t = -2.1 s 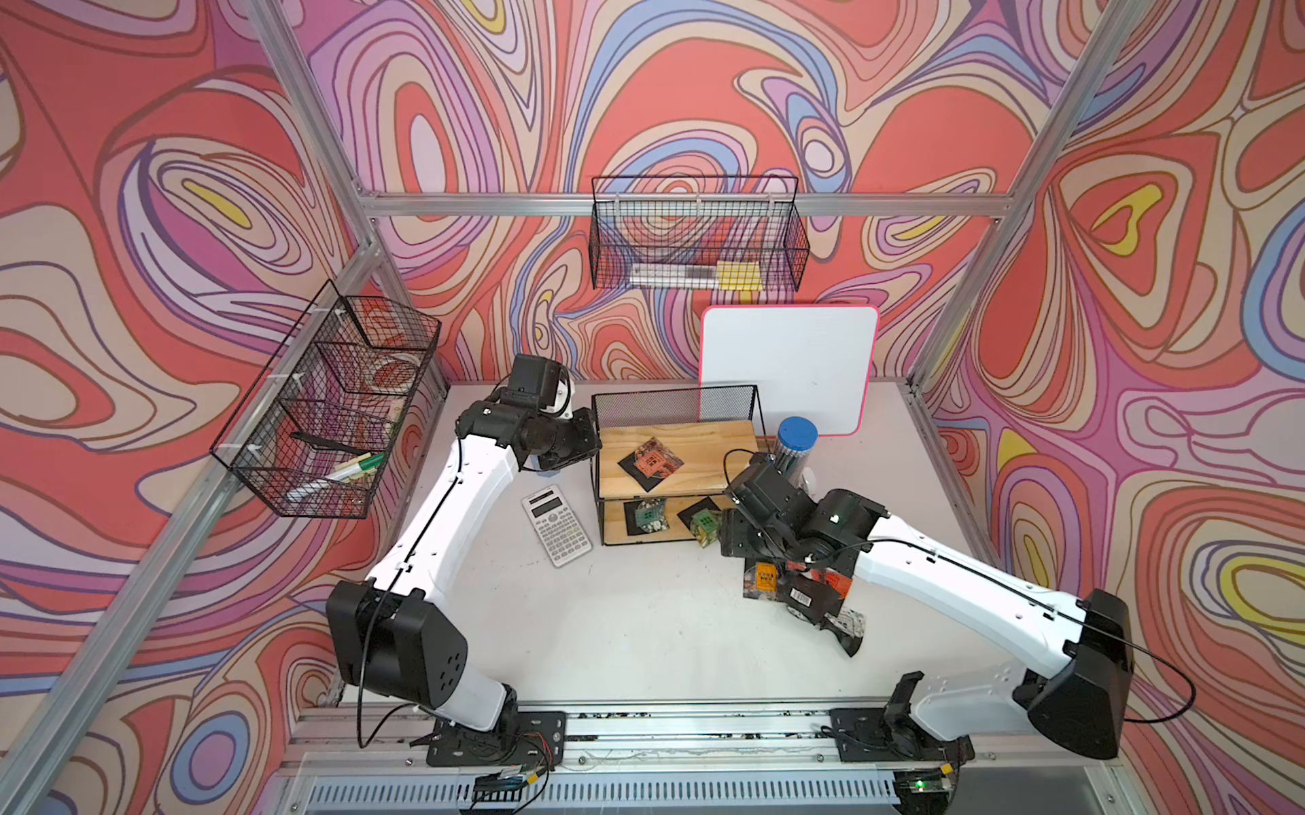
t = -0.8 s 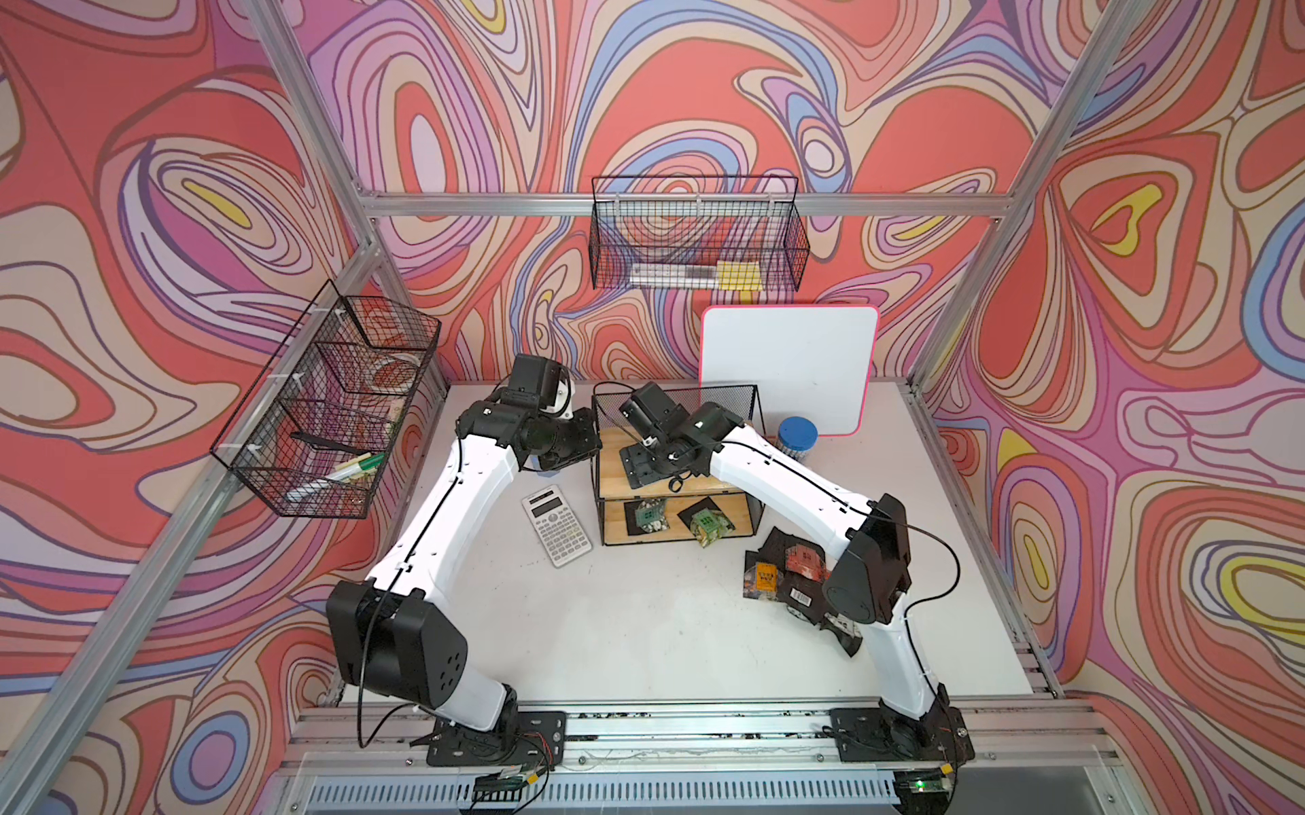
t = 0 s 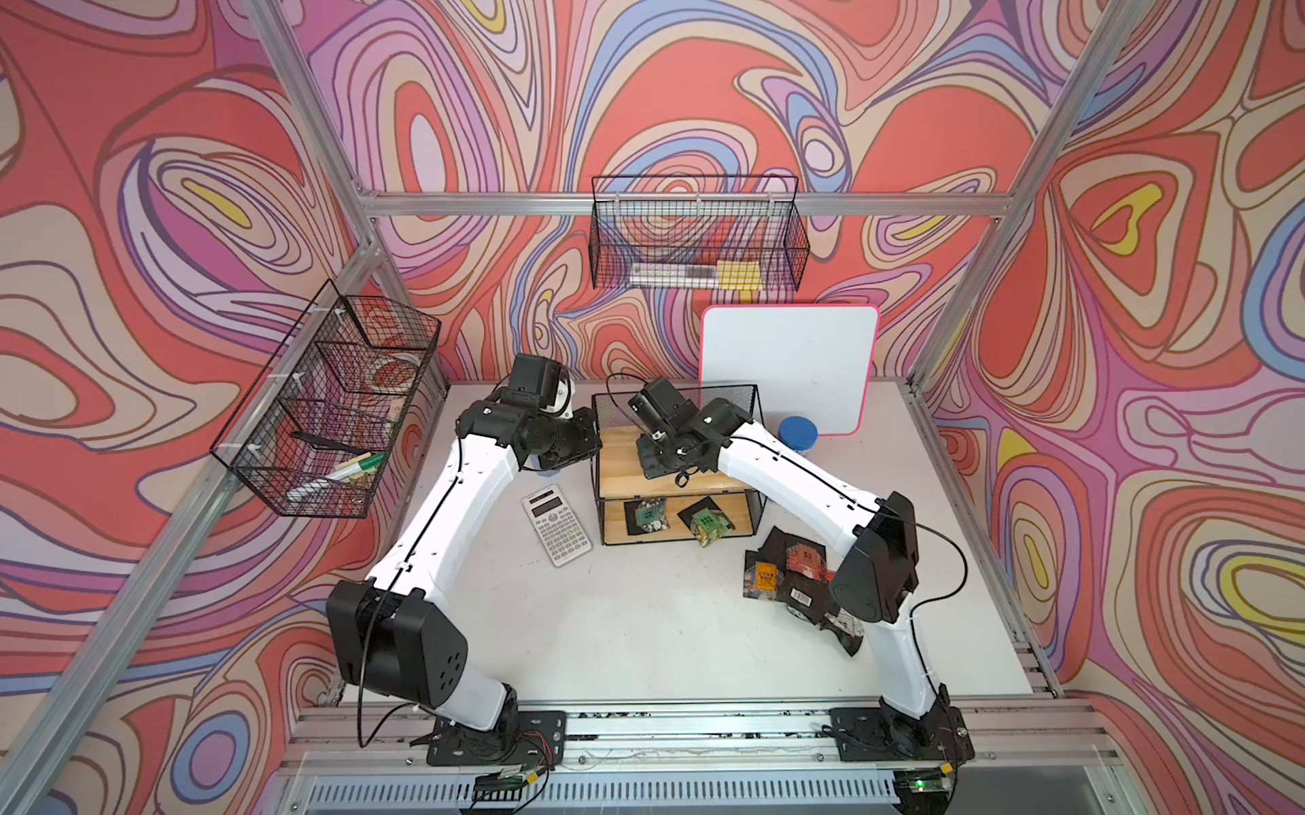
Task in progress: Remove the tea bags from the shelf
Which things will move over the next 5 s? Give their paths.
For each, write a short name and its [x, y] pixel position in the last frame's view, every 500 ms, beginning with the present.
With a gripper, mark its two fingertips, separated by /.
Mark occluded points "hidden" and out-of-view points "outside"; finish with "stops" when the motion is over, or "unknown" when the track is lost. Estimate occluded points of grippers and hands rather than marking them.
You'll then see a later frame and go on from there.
right gripper: [646, 473]/[642, 460] [680, 490]/[678, 477] [741, 544]/[741, 534] [789, 582]/[793, 575] [807, 590]/[813, 584] [791, 579]/[795, 563] [755, 560]/[751, 536] [726, 551]/[728, 530] [715, 542]/[722, 527] stops

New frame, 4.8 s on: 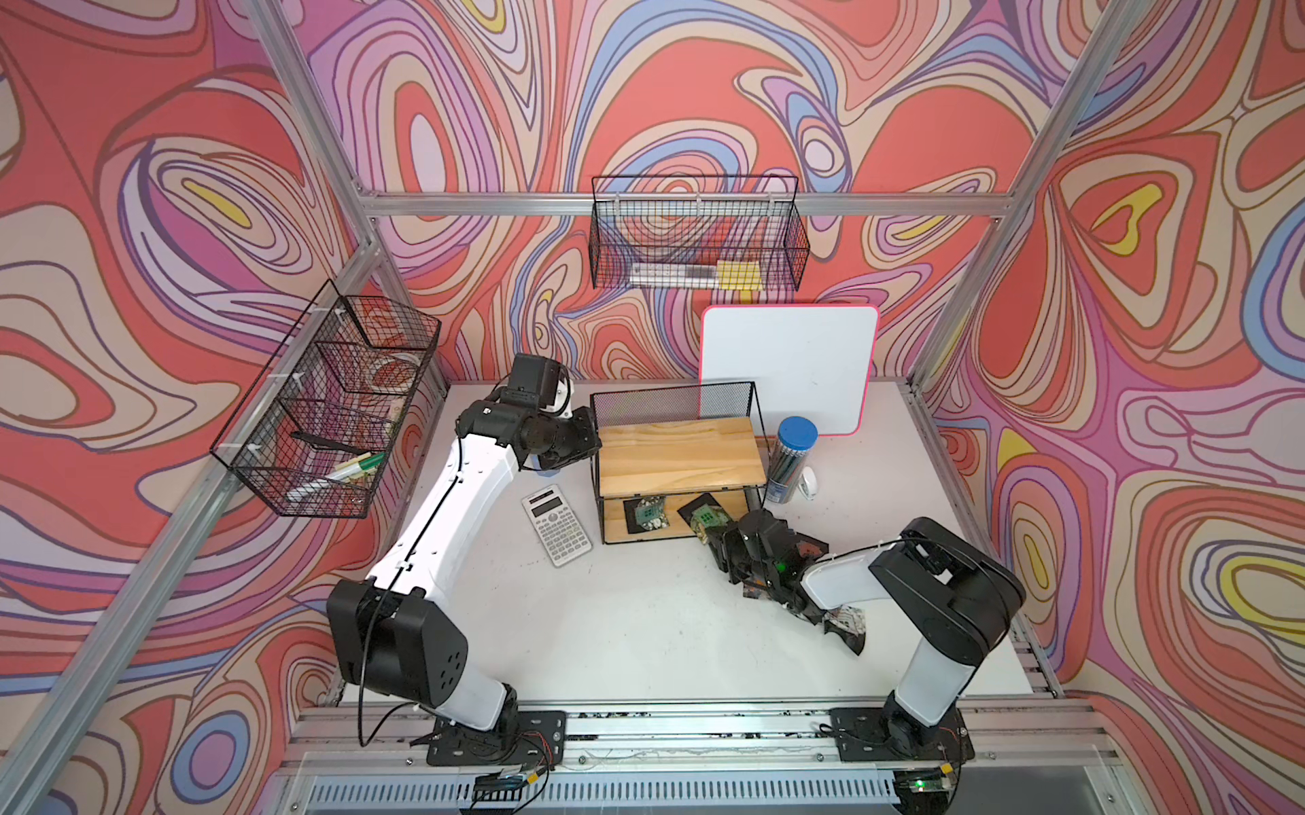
green and black tea bag: [705, 515] [712, 522] [712, 526] [731, 569] [748, 603] [748, 615] stops
right gripper: [714, 532]/[720, 526] [720, 534]/[726, 530] [728, 538]/[732, 532] [746, 576]/[750, 570] [761, 609]/[765, 599] [762, 597]/[763, 580] [712, 561]/[723, 546] [675, 536]/[692, 522] [659, 532]/[675, 520] [648, 521]/[661, 512] [645, 512]/[653, 506]

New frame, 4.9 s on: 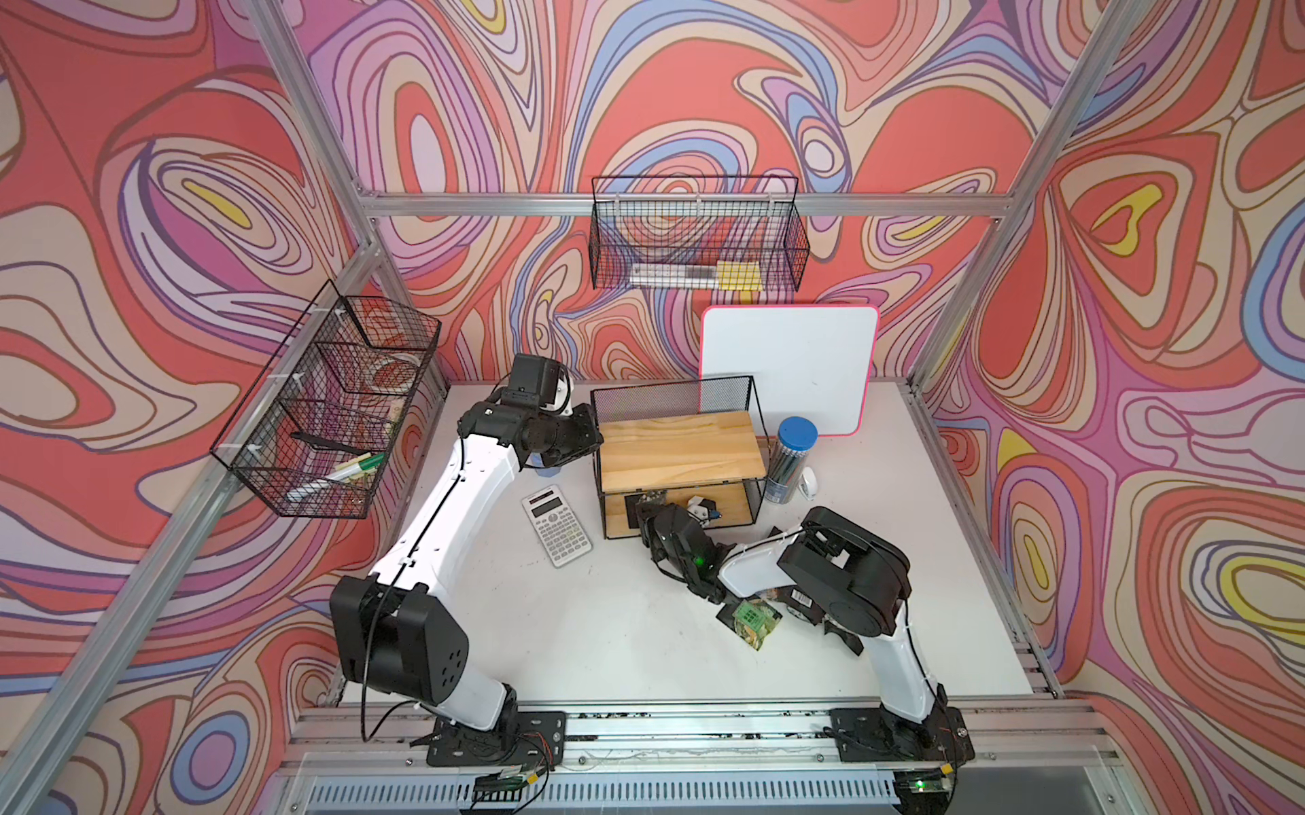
teal and black tea bag: [646, 509] [648, 512] [649, 514] [650, 515] [650, 515] [650, 514] [651, 513] [673, 537] [701, 562] [740, 585] [755, 595]
right gripper: [644, 511]/[652, 505] [647, 515]/[654, 509] [649, 519]/[656, 511] [650, 526]/[661, 515] [648, 532]/[663, 521] [648, 528]/[660, 520] [654, 525]/[660, 519] [677, 539]/[682, 533] [711, 562]/[714, 555] [752, 586]/[754, 578] [766, 604]/[769, 587]

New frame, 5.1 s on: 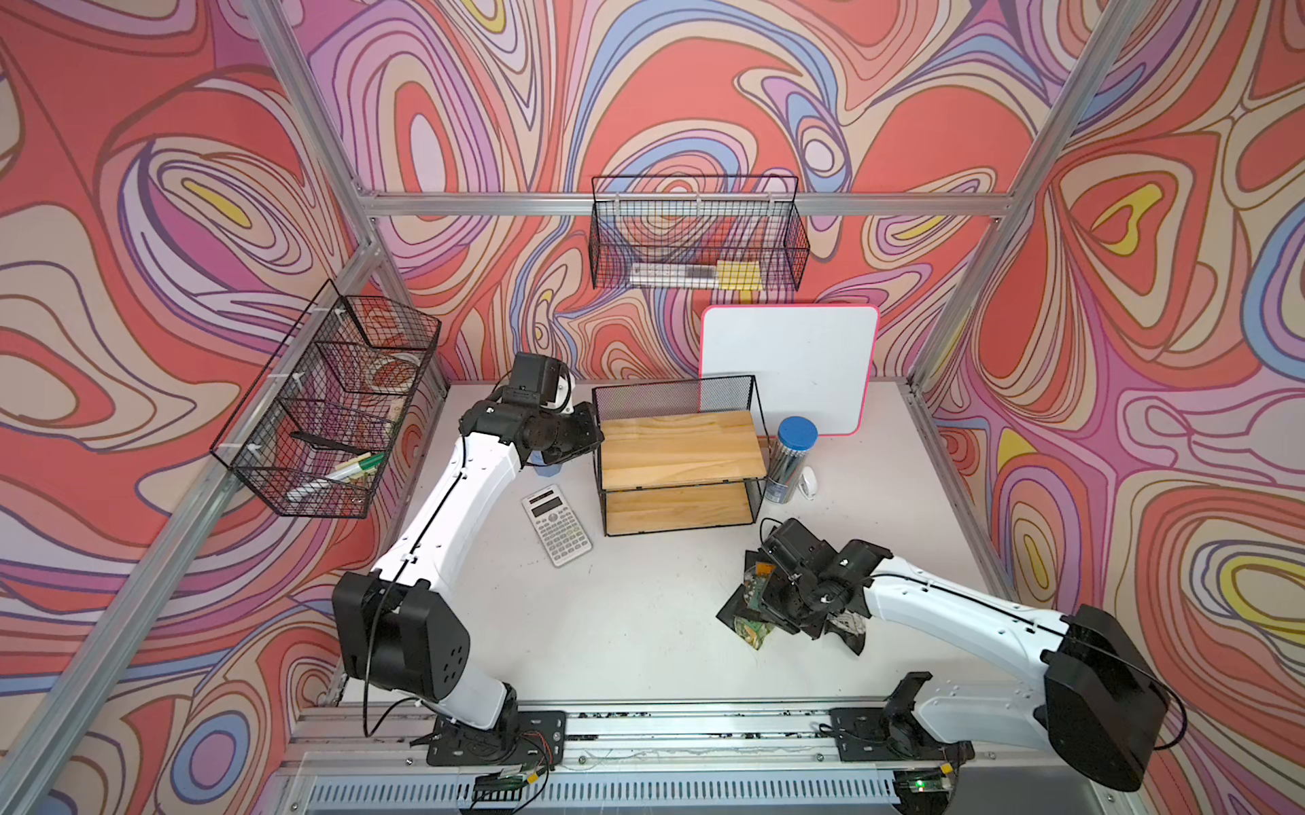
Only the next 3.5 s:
left gripper: [601, 442]/[601, 432] [601, 442]/[601, 432] [580, 447]/[565, 409] [542, 511]/[518, 487] [541, 515]/[494, 509] [552, 504]/[485, 508] stops
right gripper: [767, 607]/[771, 587] [765, 573]/[769, 550] [833, 517]/[852, 489] [844, 507]/[876, 491] [827, 496]/[898, 499] [831, 478]/[904, 489] stops

